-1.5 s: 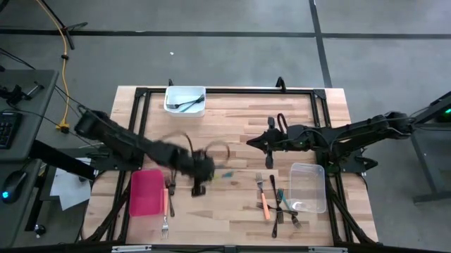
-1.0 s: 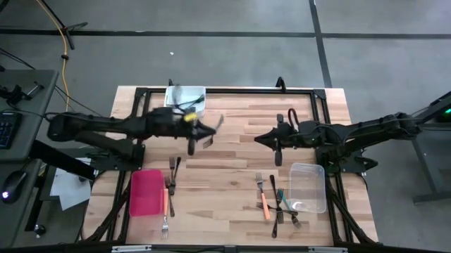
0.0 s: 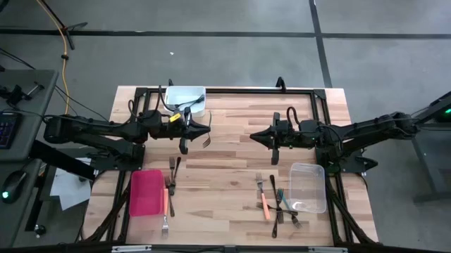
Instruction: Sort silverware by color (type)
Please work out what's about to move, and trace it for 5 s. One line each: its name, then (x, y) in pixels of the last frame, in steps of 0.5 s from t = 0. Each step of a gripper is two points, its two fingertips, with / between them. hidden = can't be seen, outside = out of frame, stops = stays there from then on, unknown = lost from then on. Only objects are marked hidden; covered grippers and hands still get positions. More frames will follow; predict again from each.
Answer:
teal-handled fork: (209, 129) (206, 110) (203, 90) (199, 77) (190, 91) (185, 98) (184, 100) (181, 103) stops
robot's left gripper: (211, 129)/(211, 129) (211, 129)/(211, 129) (211, 118)/(211, 119) (196, 68)/(196, 68) (186, 93)/(186, 93) (186, 95)/(186, 95) (181, 99)/(181, 99) (181, 106)/(181, 106) (180, 105)/(181, 107) (180, 100)/(182, 105) (188, 91)/(191, 94)

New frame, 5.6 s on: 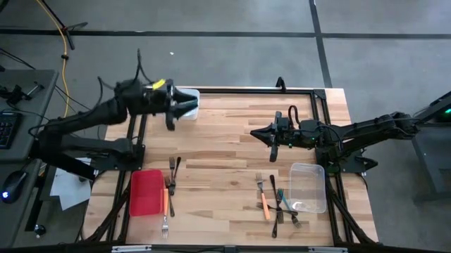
orange-handled fork: (263, 196) (263, 196) (263, 196) (263, 196) (263, 196) (263, 196) (263, 196) (263, 196) (262, 192) (260, 185) (252, 171)
robot's left gripper: (198, 99)/(198, 105) (202, 125)/(202, 132) stops
robot's right gripper: (251, 132)/(251, 132) (251, 132)/(251, 132) (251, 132)/(251, 132) (251, 132)/(251, 132) (250, 134)/(250, 132) (249, 176)/(253, 170) (258, 194)/(266, 191) (260, 193)/(267, 190) (263, 190)/(264, 190) (258, 185)/(258, 185) (260, 163)/(260, 163)

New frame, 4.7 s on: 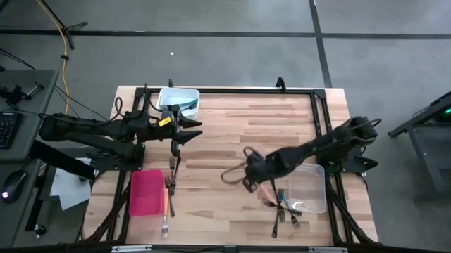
orange-handled fork: (259, 183) (247, 163) (235, 145) (229, 138) (228, 137) (227, 136) (225, 136) (224, 136) (223, 134) (214, 132) (200, 129)
robot's left gripper: (202, 124)/(203, 131) (202, 124)/(203, 132) (202, 125)/(203, 131) (202, 125)/(203, 131) (203, 125)/(203, 132) (224, 139)/(224, 145) (232, 141)/(232, 147) (231, 143)/(231, 145) (231, 142)/(231, 144) (213, 132)/(213, 134) (194, 128)/(194, 130)
robot's right gripper: (253, 176)/(253, 175) (259, 164)/(259, 164) (232, 143)/(232, 143) (229, 136)/(229, 136) (229, 136)/(229, 135) (224, 136)/(224, 135) (224, 136)/(224, 135) (224, 136)/(224, 135) (223, 140)/(225, 132) (242, 131)/(245, 120) (249, 134)/(251, 124)

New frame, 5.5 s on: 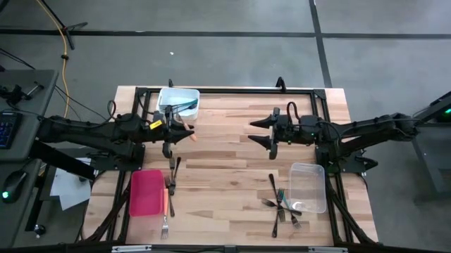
orange-handled fork: (186, 126) (174, 157) (155, 185) (151, 190) (151, 194) (158, 204) (165, 211) (165, 207) (163, 200) (161, 194) (161, 196)
pink plastic container: (147, 193) (147, 193) (147, 193) (147, 193) (147, 193) (147, 193) (147, 193) (149, 193) (153, 193) (156, 194) (156, 194)
orange-handled fork: (166, 213) (166, 213) (166, 213) (166, 213) (166, 213) (166, 213) (166, 213) (171, 211) (177, 208) (183, 205) (185, 204)
dark metal fork: (170, 196) (170, 196) (170, 196) (170, 196) (170, 196) (170, 196) (170, 196) (173, 195) (176, 193) (180, 191) (180, 191)
robot's left gripper: (194, 128)/(194, 130) (176, 160)/(176, 163) (149, 186)/(148, 188) (145, 185)/(144, 187) (146, 189)/(145, 191) (159, 209)/(157, 211) (167, 215)/(165, 217) (175, 211)/(173, 213) (178, 198)/(177, 200) (156, 189)/(155, 191) (152, 191)/(151, 192)

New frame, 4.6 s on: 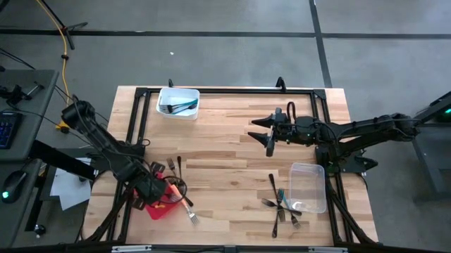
robot's left gripper: (155, 190)/(154, 192) (153, 191)/(152, 194) (154, 190)/(151, 195) (165, 206)/(162, 211) (172, 224)/(171, 225) (175, 219)/(175, 219) (184, 202)/(184, 202) (182, 197)/(182, 197) (204, 176)/(204, 176) (209, 146)/(209, 146) (209, 144)/(209, 144)
robot's right gripper: (248, 132)/(251, 122) (249, 133)/(252, 123) (249, 133)/(252, 123) (249, 133)/(252, 123) (249, 134)/(252, 124) (249, 135)/(252, 125) (249, 135)/(252, 125) (249, 135)/(252, 125) (249, 135)/(252, 125) (248, 141)/(250, 131) (248, 140)/(250, 131)

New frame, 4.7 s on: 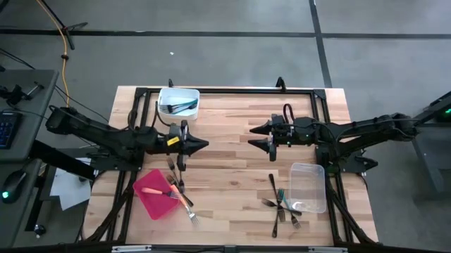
black fork: (277, 199) (277, 199) (277, 199) (277, 199) (277, 199) (279, 197) (280, 192) (263, 177) (243, 159) (242, 145) (245, 141)
dark metal fork: (281, 207) (281, 207) (281, 207) (281, 207) (281, 207) (284, 205) (290, 194) stops
teal-handled fork: (289, 209) (289, 209) (289, 209) (289, 209) (289, 209) (290, 207) (298, 196) stops
clear plastic container: (307, 188) (307, 188) (307, 188) (307, 188) (307, 188) (307, 185) (306, 165) (305, 160) stops
robot's right gripper: (248, 140)/(250, 131) (249, 138)/(251, 132) (263, 169)/(270, 164) (268, 186)/(277, 180) (271, 188)/(278, 180) (271, 185)/(273, 182) (268, 180)/(268, 179) (260, 177)/(260, 177) (241, 148)/(241, 148) (242, 145)/(242, 145) (240, 132)/(241, 132)

